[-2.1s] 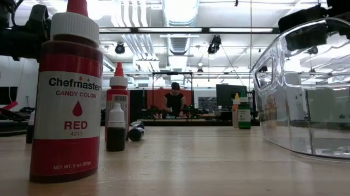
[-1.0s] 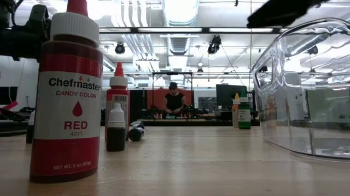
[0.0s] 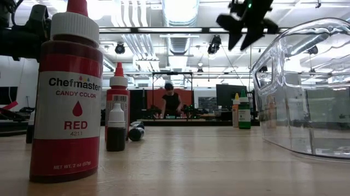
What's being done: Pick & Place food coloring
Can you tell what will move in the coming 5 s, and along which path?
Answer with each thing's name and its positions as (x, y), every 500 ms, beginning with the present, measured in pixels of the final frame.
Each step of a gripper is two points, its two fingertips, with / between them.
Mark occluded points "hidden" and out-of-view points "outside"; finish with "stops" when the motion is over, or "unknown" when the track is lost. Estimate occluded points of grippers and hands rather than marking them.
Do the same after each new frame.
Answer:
green food coloring bottle: (244, 112) (244, 112) (244, 112) (244, 112) (243, 112) (239, 98) (234, 81) hidden hidden hidden hidden
right gripper: (229, 51)/(241, 50) (231, 75)/(244, 75) (234, 94)/(248, 93) (236, 105)/(249, 103) (236, 110)/(248, 108) (234, 97)/(244, 95) (230, 80)/(240, 78) outside outside outside outside

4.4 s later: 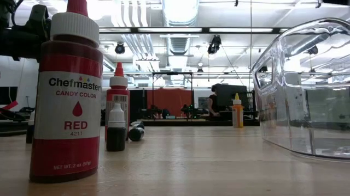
right gripper: outside outside outside outside outside (335, 45)/(340, 47) (277, 39)/(288, 41) (234, 52)/(249, 53) (227, 77)/(243, 78) (225, 97)/(242, 97) (227, 109)/(244, 109)

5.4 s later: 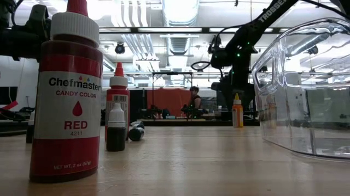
orange bottle with yellow tip: (237, 112) (237, 109) (235, 85) (282, 57) (329, 30) hidden hidden hidden hidden hidden hidden
right gripper: (230, 111)/(244, 111) (232, 109)/(243, 108) (231, 85)/(241, 82) outside outside outside outside outside outside outside outside

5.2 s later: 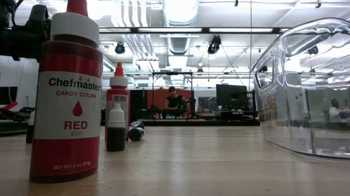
amber food coloring bottle: (271, 112) (271, 112) (271, 112) (271, 112) (271, 112) (271, 112) (271, 112) (270, 112) (268, 108) (270, 92) (292, 69)
right gripper: outside (301, 17)/(305, 17) (259, 44)/(269, 45) (247, 67)/(268, 66) (250, 92)/(272, 91) (255, 112)/(275, 111) (257, 114)/(275, 113) (261, 115)/(275, 113) (262, 110)/(273, 108) (264, 93)/(276, 91) (285, 68)/(299, 66)

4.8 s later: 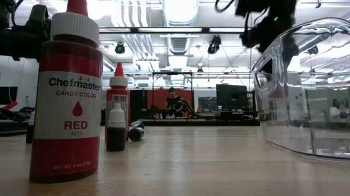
amber food coloring bottle: (276, 83) (316, 47) (340, 26) hidden hidden hidden hidden hidden hidden hidden hidden
right gripper: (270, 83)/(283, 82) (307, 46)/(324, 42) (330, 23)/(349, 17) outside outside outside outside outside outside outside outside

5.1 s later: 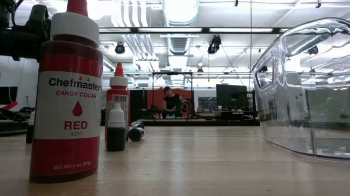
red Chefmaster candy color bottle: (69, 98) (69, 98) (69, 98) (69, 98) (69, 98) (69, 98) (69, 98) (69, 98) (69, 98) (72, 87) (128, 51)
right gripper: outside outside outside outside outside (106, 3)/(82, 0) (103, 13)/(78, 7) (98, 28)/(70, 18) (93, 44)/(63, 29) (91, 35)/(64, 27) (131, 5)/(119, 2)

